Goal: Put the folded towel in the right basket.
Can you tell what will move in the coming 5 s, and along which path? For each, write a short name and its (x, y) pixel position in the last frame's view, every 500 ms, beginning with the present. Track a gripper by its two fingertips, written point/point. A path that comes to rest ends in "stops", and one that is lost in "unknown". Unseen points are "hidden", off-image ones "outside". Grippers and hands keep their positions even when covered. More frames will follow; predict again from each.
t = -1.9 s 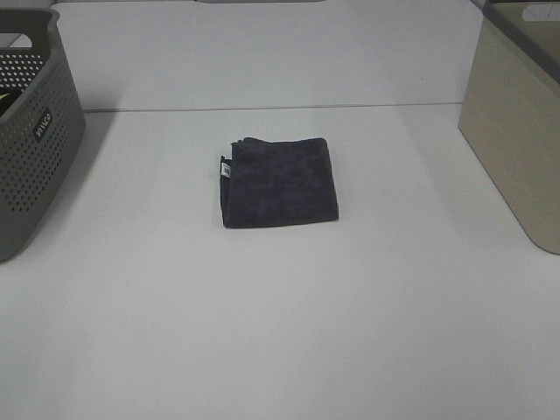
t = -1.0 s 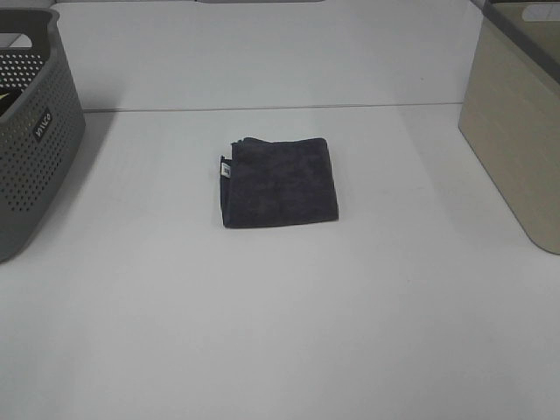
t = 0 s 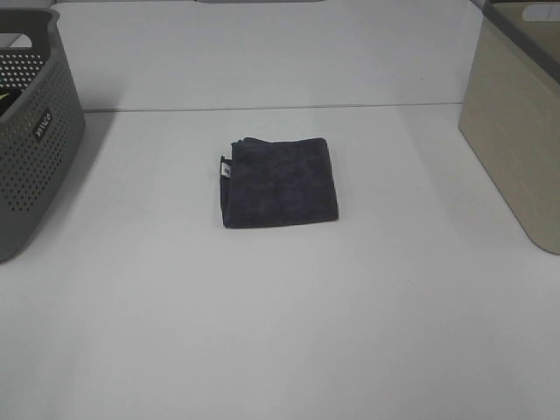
dark folded towel: (279, 183) (279, 183) (279, 183) (279, 183) (279, 183) (279, 183) (279, 183) (279, 183) (279, 183) (273, 183) (267, 183)
black robot gripper: outside outside outside outside outside outside (458, 30)/(499, 26) (346, 93)/(395, 95) (318, 151)/(357, 158) (307, 173)/(337, 180) (300, 179)/(315, 179)

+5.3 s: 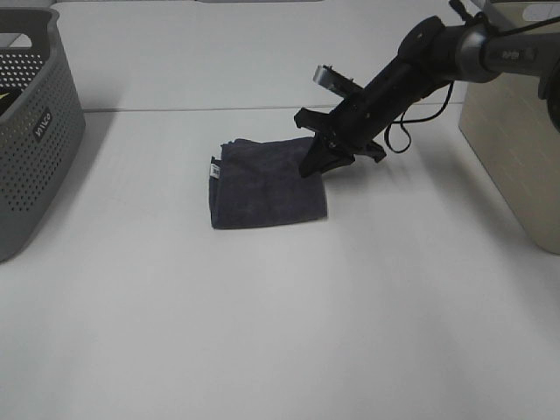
dark folded towel: (268, 183) (338, 117) (442, 9) hidden hidden hidden hidden hidden hidden hidden hidden
black robot gripper: (303, 175)/(312, 173) (342, 90)/(350, 88) outside outside outside outside outside outside outside outside outside

